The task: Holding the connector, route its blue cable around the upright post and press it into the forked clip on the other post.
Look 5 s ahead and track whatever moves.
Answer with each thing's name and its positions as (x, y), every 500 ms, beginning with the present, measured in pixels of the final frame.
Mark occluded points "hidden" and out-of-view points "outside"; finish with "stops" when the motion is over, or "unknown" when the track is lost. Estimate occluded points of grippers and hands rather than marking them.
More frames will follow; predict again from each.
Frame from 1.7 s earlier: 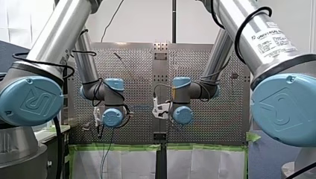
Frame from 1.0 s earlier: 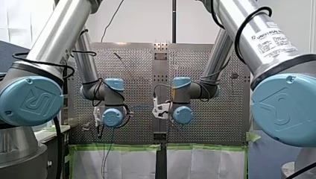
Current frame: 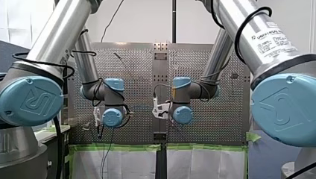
blue cable with connector: (121, 119) (121, 119) (121, 119) (121, 119) (121, 119) (121, 119) (121, 122) (120, 123) (119, 124) (120, 119) (120, 111)
robot's left gripper: (124, 109) (124, 109) (124, 109) (124, 109) (124, 109) (124, 109) (124, 109) (123, 115) (124, 115) (124, 106) (124, 93)
robot's right gripper: (169, 105) (169, 105) (169, 105) (169, 105) (169, 105) (172, 109) (173, 119) (172, 119) (173, 122) (169, 111) (167, 95)

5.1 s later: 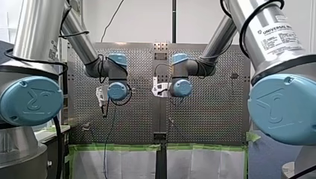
blue cable with connector: (120, 110) (118, 101) (114, 92) (107, 86) (104, 83) (104, 85) (103, 87) (101, 87) (101, 89) (101, 91) (102, 93)
robot's left gripper: (124, 90) (126, 73) (120, 55) (116, 37) (113, 32) (112, 38) (109, 42) (105, 41) (106, 48) (107, 55) (106, 57)
robot's right gripper: (167, 91) (168, 73) (167, 53) (166, 40) (165, 40) (162, 41) (162, 44) (162, 46) (162, 51) (163, 55) (163, 56)

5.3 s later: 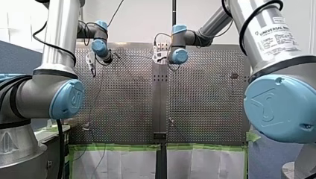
blue cable with connector: (102, 94) (103, 96) (106, 96) (108, 97) (108, 99) (109, 100) (110, 102) (112, 104) (114, 105) (118, 106) (120, 106)
robot's left gripper: (108, 61) (110, 62) (112, 63) (112, 65) (113, 69) (112, 69) (114, 71) stops
robot's right gripper: (164, 59) (166, 68) (165, 72) (164, 74) (165, 85) (167, 102) (166, 112) (168, 124) (175, 134) (189, 149) (197, 162)

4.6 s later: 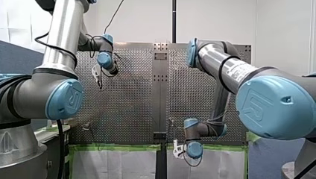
robot's left gripper: (114, 72) (115, 72) (115, 72) (116, 72) (116, 72) (117, 73) (118, 75) (111, 74) (107, 77) (103, 75) (101, 60)
robot's right gripper: (192, 152) (198, 165) (198, 165) (198, 153) (200, 142) (196, 129) (194, 125) stops

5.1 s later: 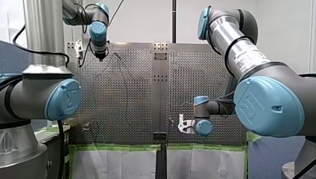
robot's left gripper: (100, 56) (101, 34) (107, 28) (112, 43) (114, 47) (112, 47) (107, 46) (106, 46) (107, 46) (112, 44) (111, 49)

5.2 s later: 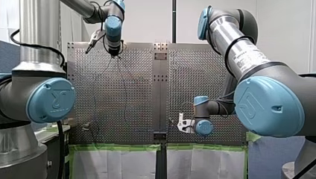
blue cable with connector: (119, 103) (119, 103) (119, 103) (120, 103) (122, 102) (123, 101) (125, 100) (126, 99) (125, 99) (125, 101) (124, 102)
robot's left gripper: (115, 54) (118, 55) (119, 56) (121, 55) (122, 52) (123, 52) (124, 47) (125, 47) (125, 49) (127, 56) (128, 58)

